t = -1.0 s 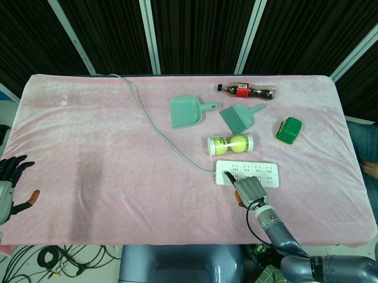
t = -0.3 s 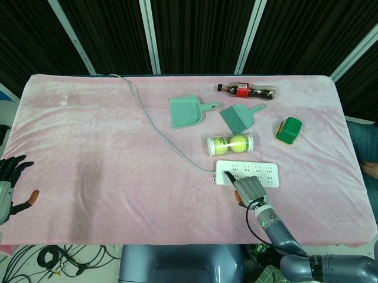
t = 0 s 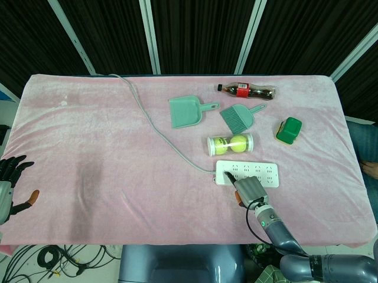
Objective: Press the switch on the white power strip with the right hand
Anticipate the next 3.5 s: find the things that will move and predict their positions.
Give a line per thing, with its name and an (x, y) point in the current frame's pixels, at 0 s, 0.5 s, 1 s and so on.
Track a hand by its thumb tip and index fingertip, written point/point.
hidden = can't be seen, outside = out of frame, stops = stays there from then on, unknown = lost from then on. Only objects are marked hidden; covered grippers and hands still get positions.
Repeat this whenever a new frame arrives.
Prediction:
right robot hand: (236, 191)/(225, 172) (237, 192)/(226, 172) (237, 191)/(226, 172) (237, 191)/(226, 172) (236, 189)/(225, 171) (240, 183)/(232, 166) (272, 193)/(269, 158) (323, 216)/(328, 182)

